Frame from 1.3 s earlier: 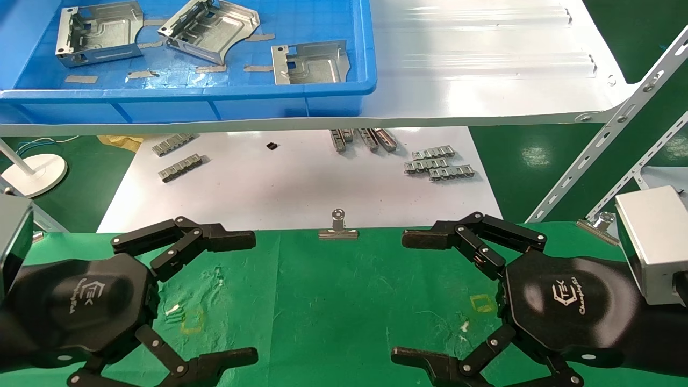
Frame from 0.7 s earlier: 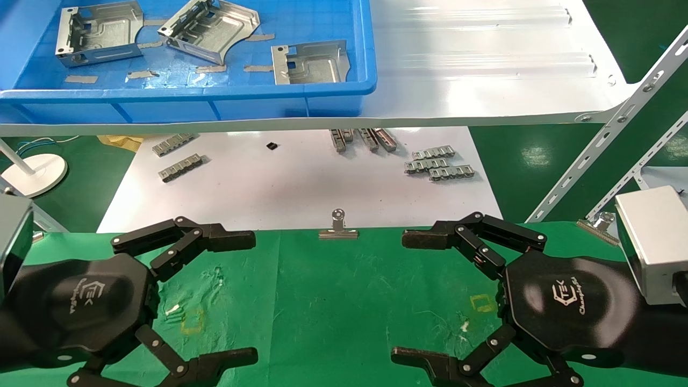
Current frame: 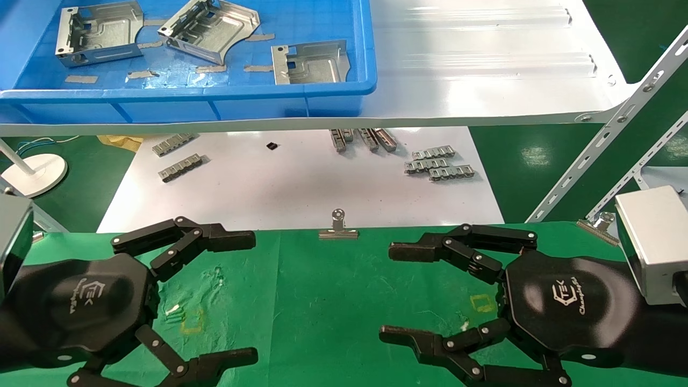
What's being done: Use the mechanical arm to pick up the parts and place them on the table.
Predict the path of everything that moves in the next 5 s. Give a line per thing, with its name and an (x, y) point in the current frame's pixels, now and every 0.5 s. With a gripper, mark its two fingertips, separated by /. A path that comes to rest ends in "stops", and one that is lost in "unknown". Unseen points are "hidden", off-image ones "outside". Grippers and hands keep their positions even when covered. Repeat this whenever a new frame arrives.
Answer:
stamped metal bracket: (211, 29) (211, 29) (211, 29) (211, 29) (211, 29) (211, 29) (211, 29) (211, 29) (222, 10) (233, 45) (218, 168)
robot's left gripper: (268, 346)/(265, 250) (268, 346)/(265, 250) (261, 262)/(251, 179) (241, 34)/outside outside (218, 19)/outside (211, 23)/(177, 5) (203, 19)/(187, 10) outside (231, 12)/(227, 4) (215, 134)/(213, 124)
robot's right gripper: (448, 319)/(445, 251) (438, 297)/(438, 267) (436, 285)/(436, 278) (436, 283)/(436, 279) (436, 283)/(436, 279) (436, 283)/(436, 279) (436, 284)/(436, 278) (438, 295)/(438, 268) (447, 318)/(445, 251) (456, 331)/(452, 243) (458, 334)/(453, 241)

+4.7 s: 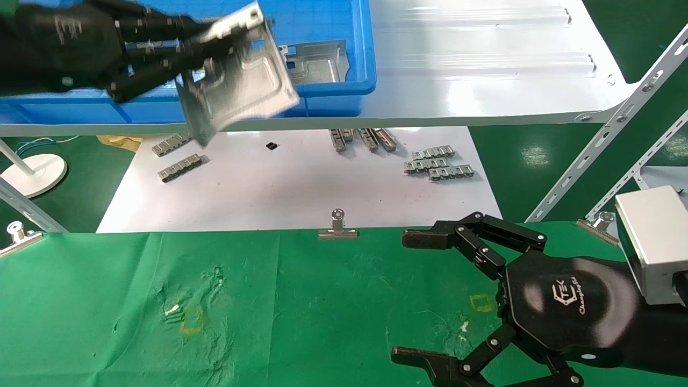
stamped metal bracket: (237, 74) (205, 230) (178, 308) (181, 322) stops
robot's left gripper: (225, 50)/(222, 40) (212, 200)/(210, 190) (189, 287)/(190, 279) (193, 294)/(194, 286) (200, 277)/(200, 259) (206, 267)/(199, 231) (214, 274)/(205, 224) (237, 275)/(227, 219) (253, 284)/(243, 220) (263, 312)/(257, 232) (269, 353)/(266, 253)

